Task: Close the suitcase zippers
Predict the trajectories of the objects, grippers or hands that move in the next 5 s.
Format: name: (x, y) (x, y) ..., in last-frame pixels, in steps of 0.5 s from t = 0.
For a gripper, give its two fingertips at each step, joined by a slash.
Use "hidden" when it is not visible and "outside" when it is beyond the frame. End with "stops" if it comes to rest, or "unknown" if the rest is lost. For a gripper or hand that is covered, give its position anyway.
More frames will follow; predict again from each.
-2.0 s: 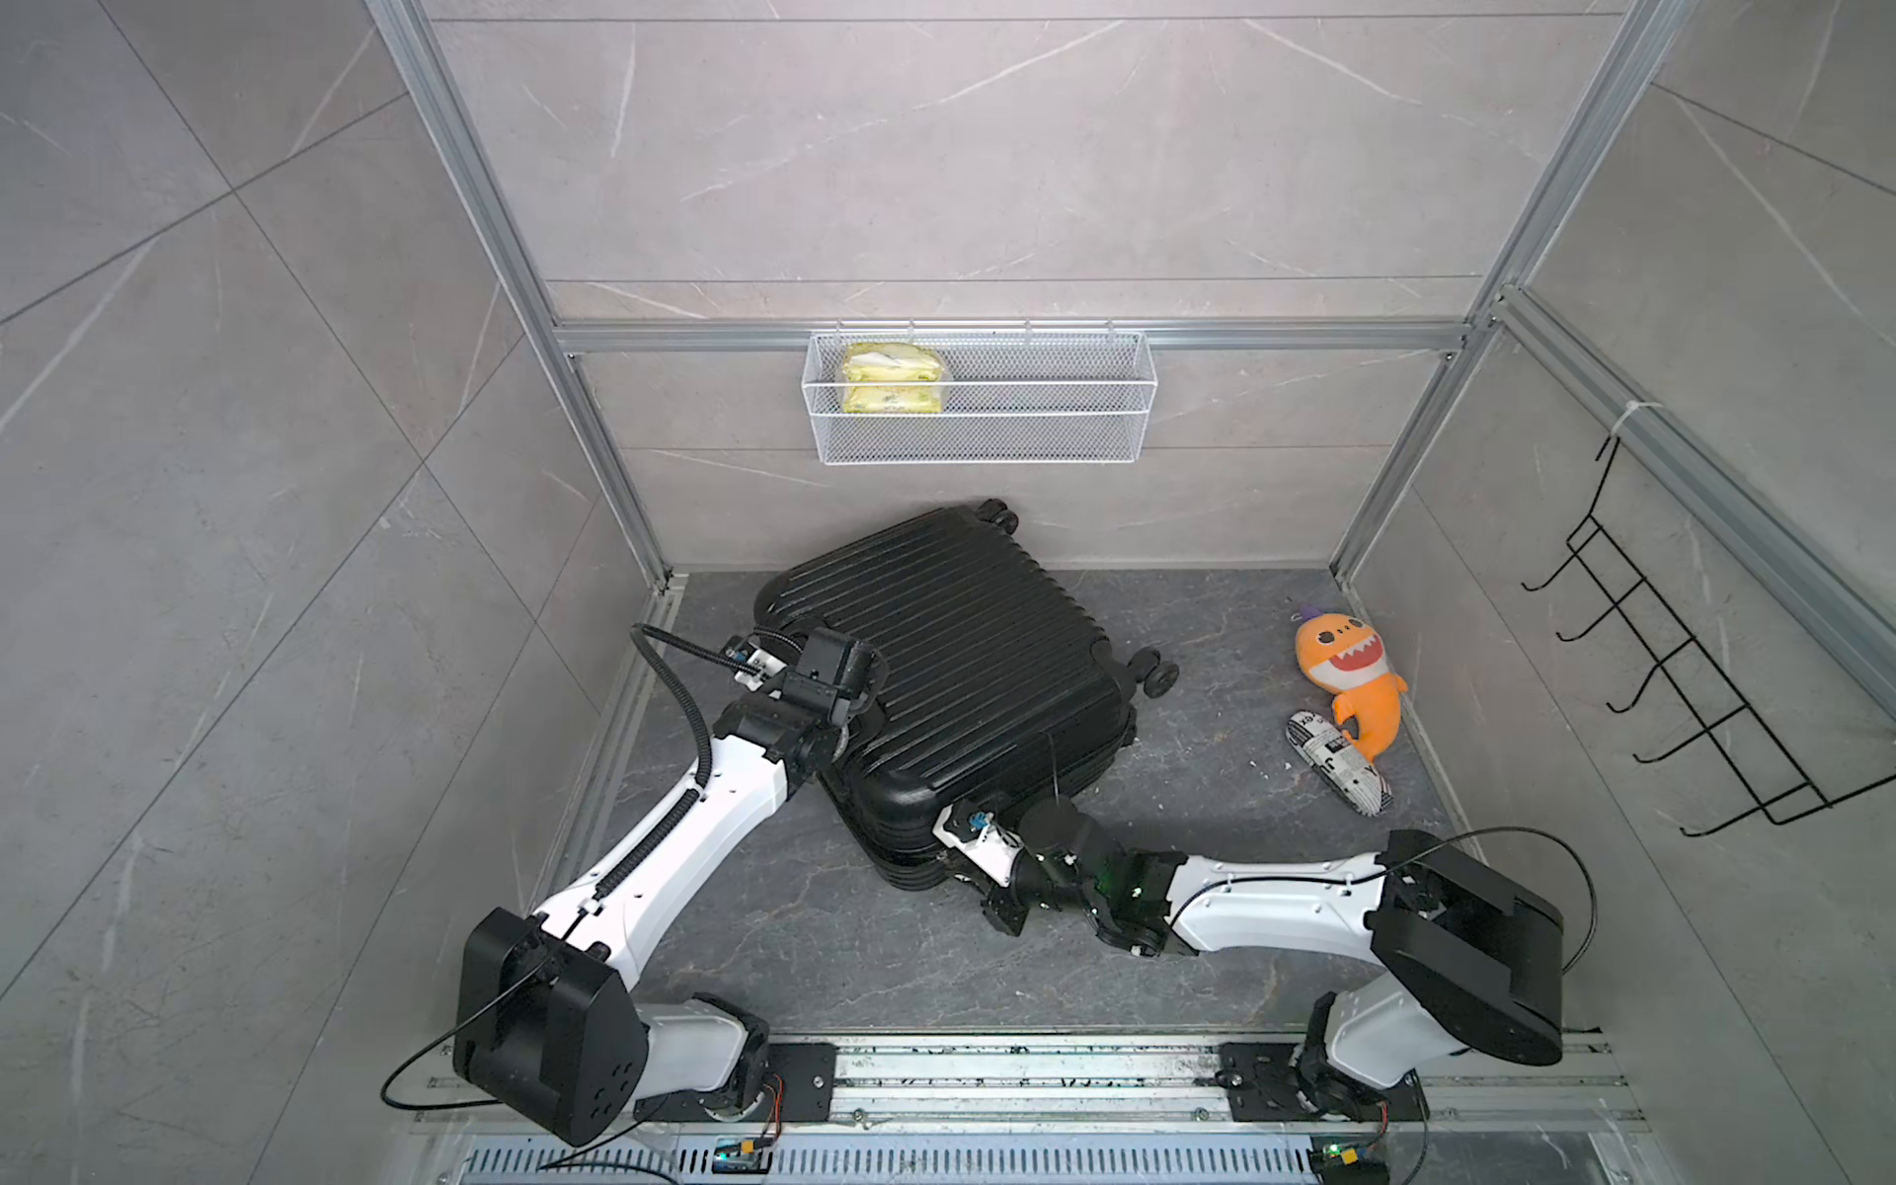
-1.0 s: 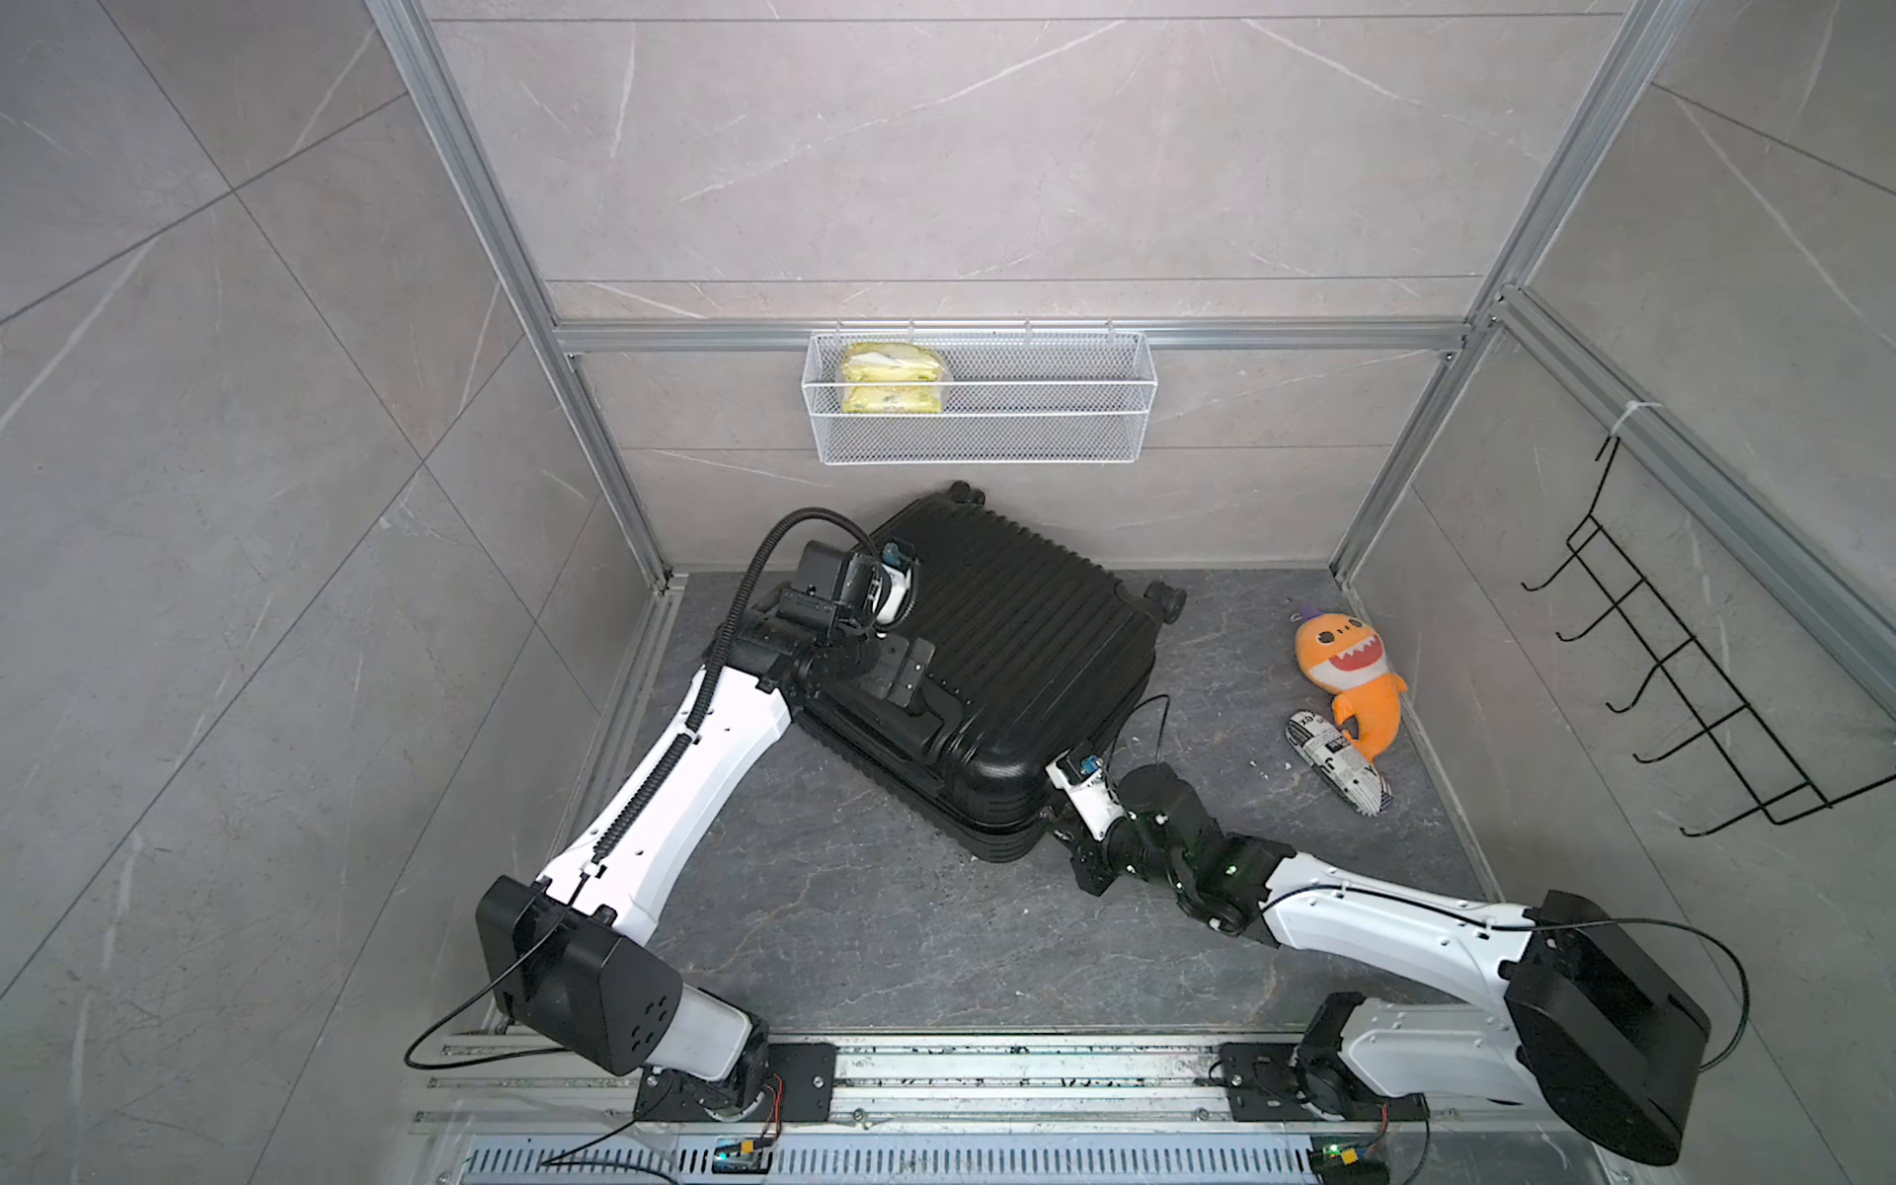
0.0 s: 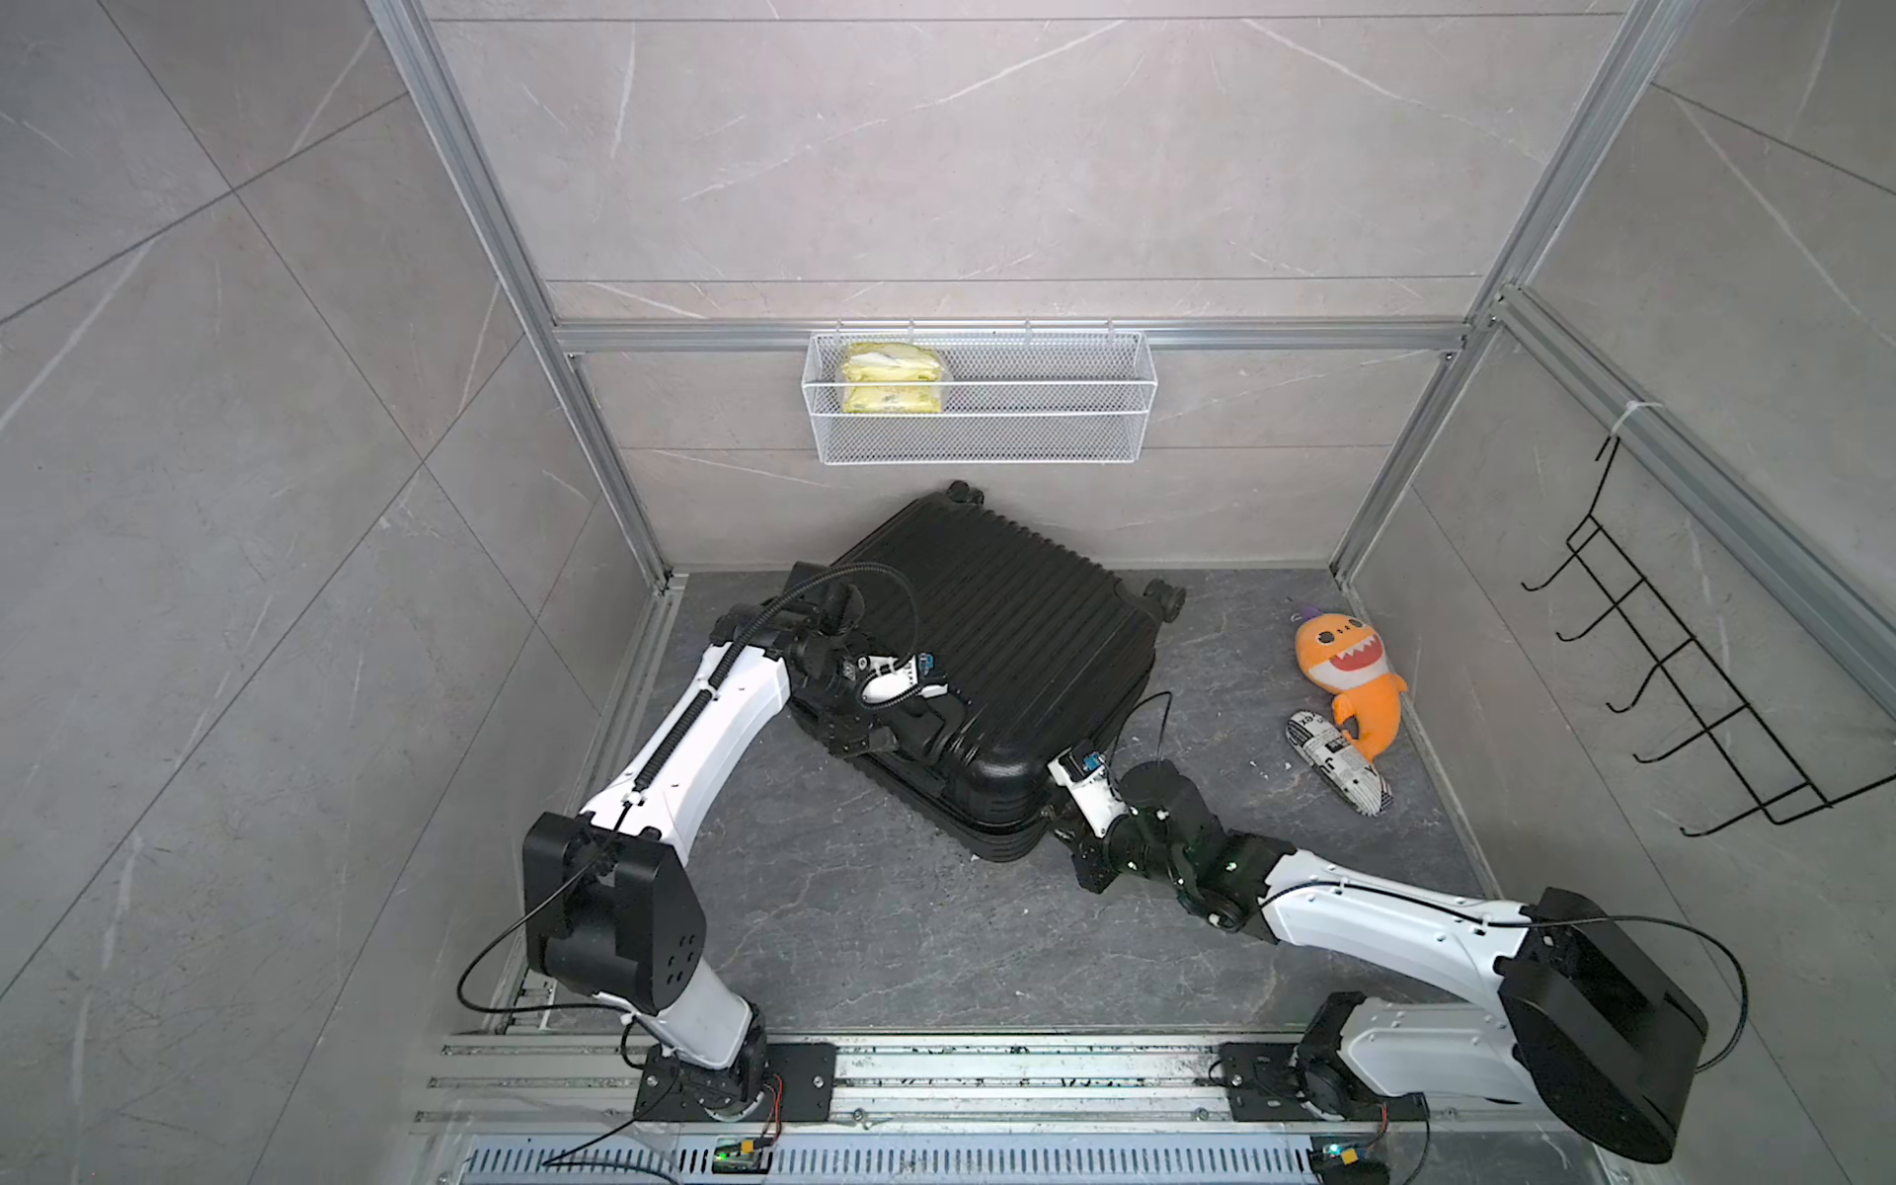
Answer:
black hard-shell suitcase: (972, 667) (942, 664) (918, 672) (902, 687) (900, 690) (908, 697) (912, 685) stops
robot's left gripper: (890, 685)/(894, 747) (899, 732)/(893, 750) (905, 745)/(905, 767) (914, 759)/(923, 782) (938, 742)/(950, 763) (970, 739)/(988, 753) (1037, 664)/(1057, 663) (1054, 621)/(1057, 621) (1023, 588)/(1075, 575) (850, 573)/(926, 581) (673, 659)/(752, 646)
robot's right gripper: (1051, 825)/(1052, 824) (1070, 807)/(1071, 806) (1063, 816)/(1064, 815) (1068, 808)/(1068, 808) (1067, 812)/(1068, 811) (1052, 812)/(1052, 811) (1002, 862)/(1003, 861) (985, 867)/(986, 866) (985, 870)/(985, 869) (1060, 827)/(1061, 827) (1059, 833)/(1060, 832)

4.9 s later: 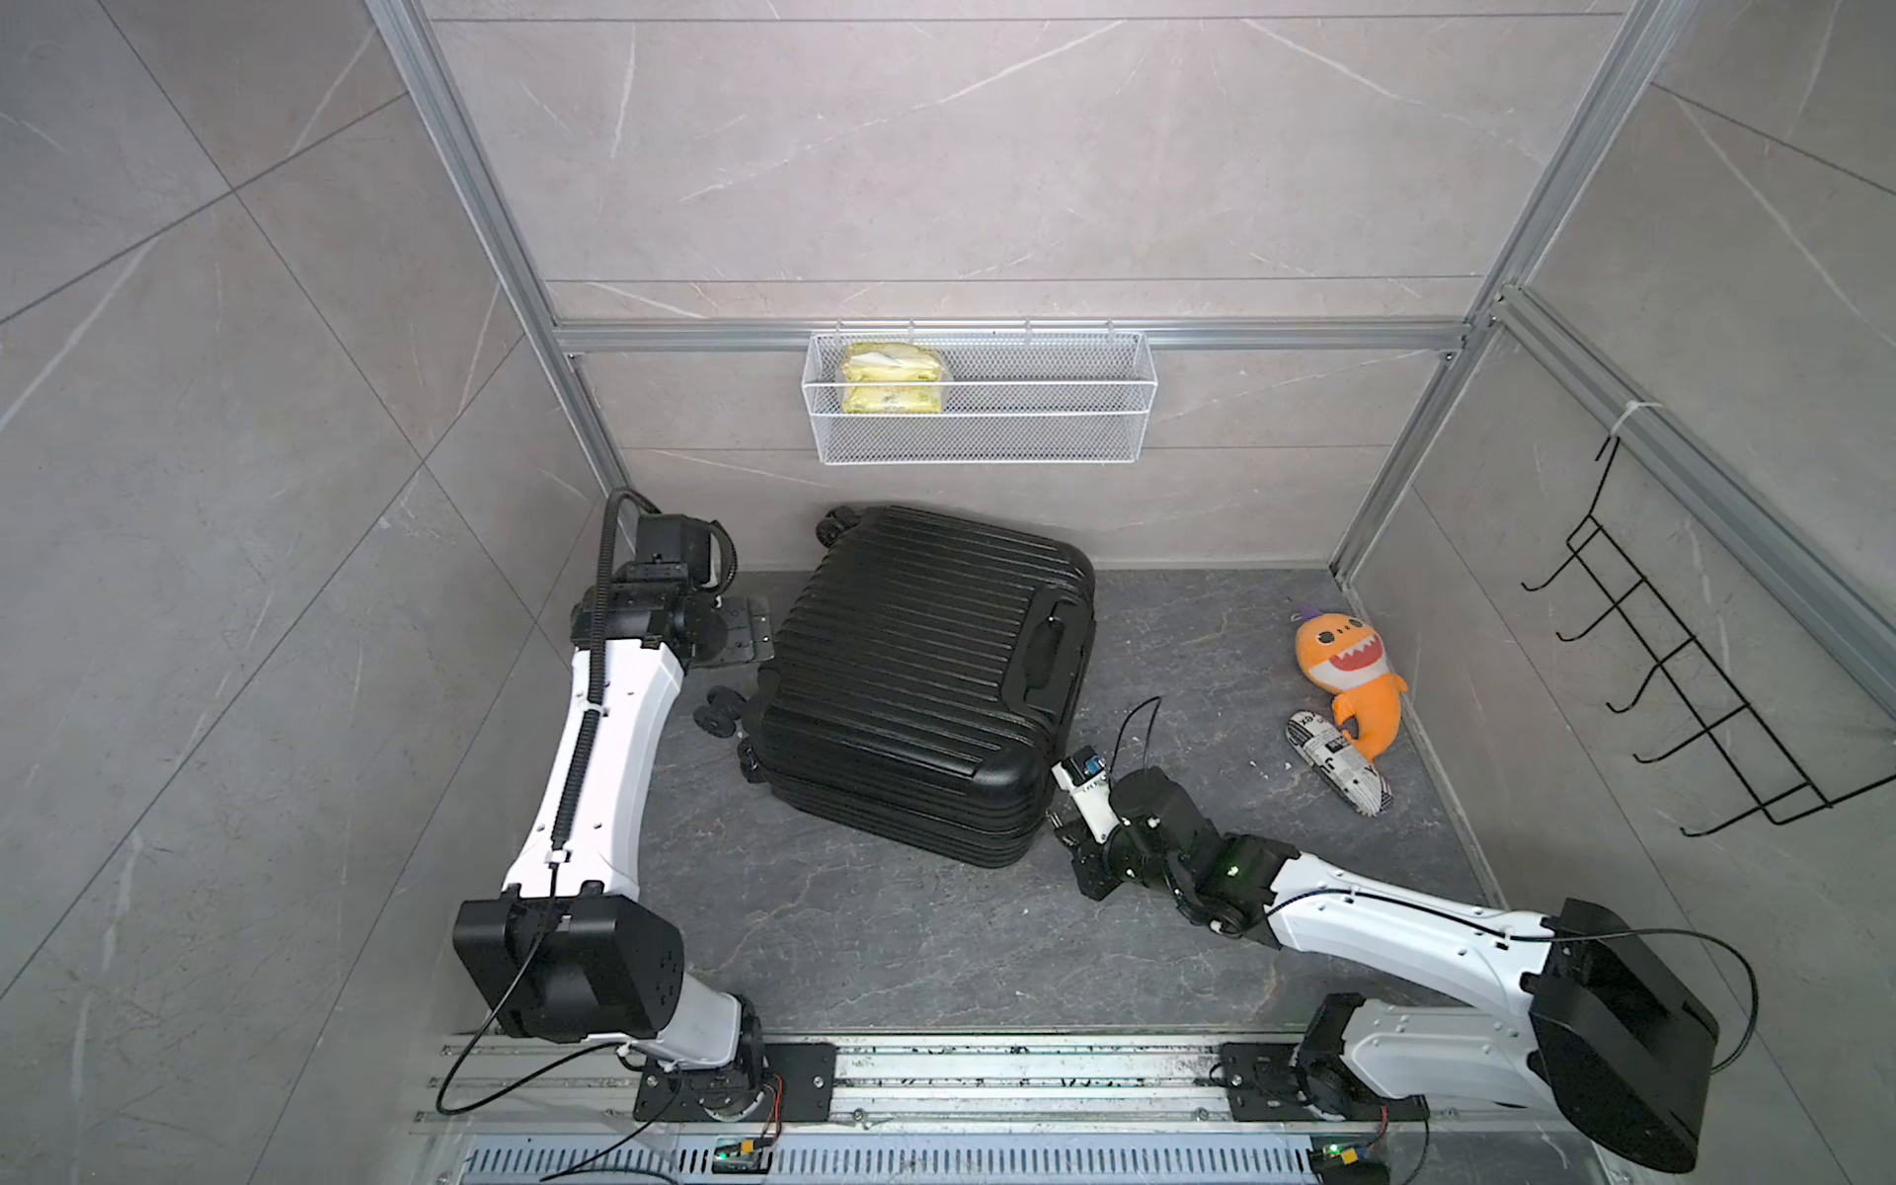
black hard-shell suitcase: (921, 681) (921, 681) (928, 684) (933, 689) (953, 675) (976, 658) stops
robot's left gripper: (681, 648)/(761, 637) (734, 667)/(797, 655) (766, 673)/(809, 656) (757, 671)/(793, 650) (776, 680)/(815, 660) (852, 701)/(897, 686) (832, 681)/(876, 713) (799, 708)/(821, 759) (796, 691)/(815, 744) (818, 709)/(829, 747) (820, 714)/(827, 744)
robot's right gripper: (1060, 832)/(1061, 831) (1055, 839)/(1056, 838) (1045, 853)/(1046, 853) (1027, 866)/(1028, 865) (1057, 834)/(1058, 833) (1139, 781)/(1140, 781) stops

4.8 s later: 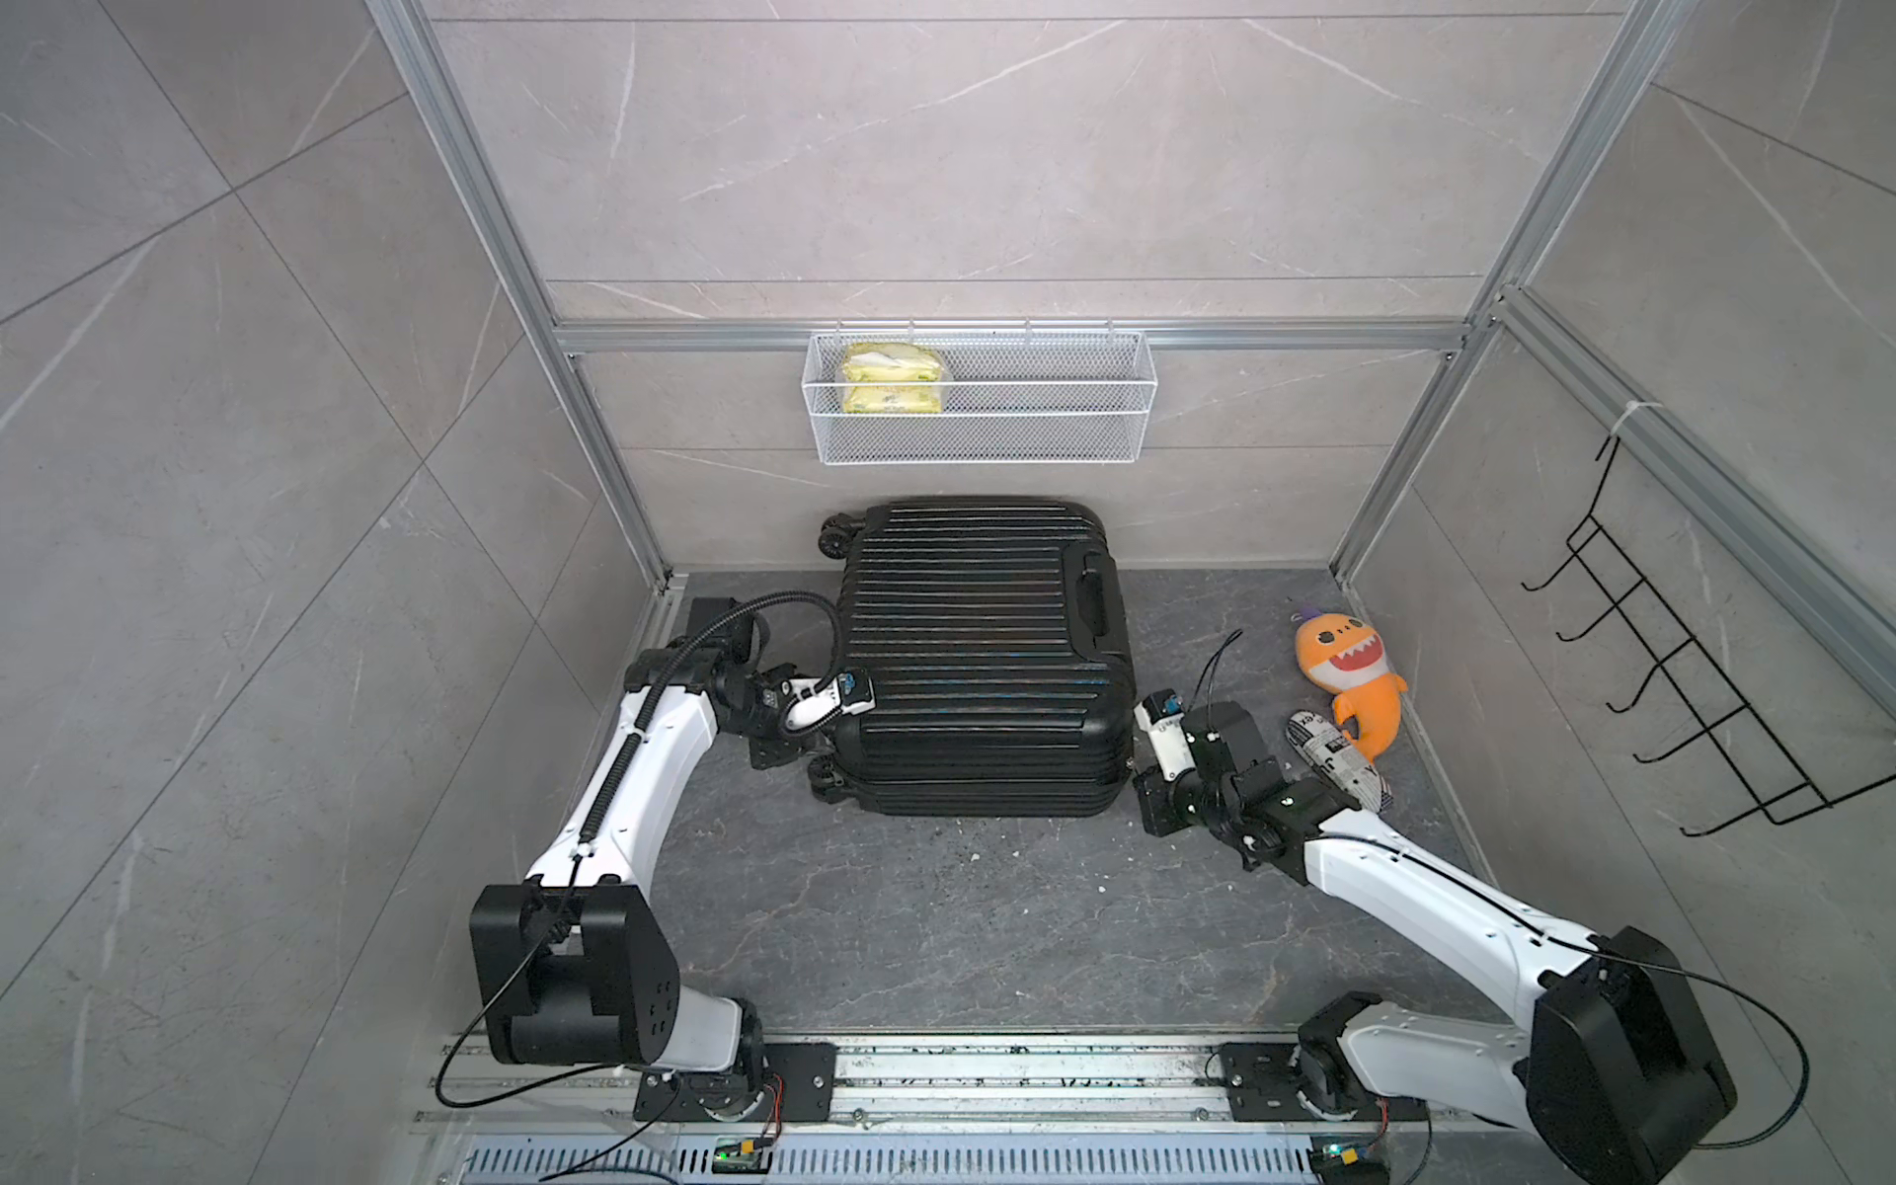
robot's left gripper: (824, 716)/(829, 746) (819, 711)/(831, 739) (848, 720)/(865, 747) (901, 771)/(929, 787) (942, 788)/(973, 790) (963, 776)/(995, 774) (958, 749)/(1019, 741) (873, 717)/(954, 708) (746, 754)/(833, 741) (692, 783)/(773, 763) (721, 772)/(796, 767)
robot's right gripper: (1136, 785)/(1137, 784) (1122, 800)/(1123, 800) (1111, 794)/(1113, 794) (1071, 810)/(1072, 809) (1034, 838)/(1035, 837) (1013, 843)/(1014, 842) (1015, 855)/(1039, 830) (1080, 813)/(1126, 790) (1202, 758)/(1264, 759) (1241, 732)/(1301, 739) (1234, 747)/(1289, 755)

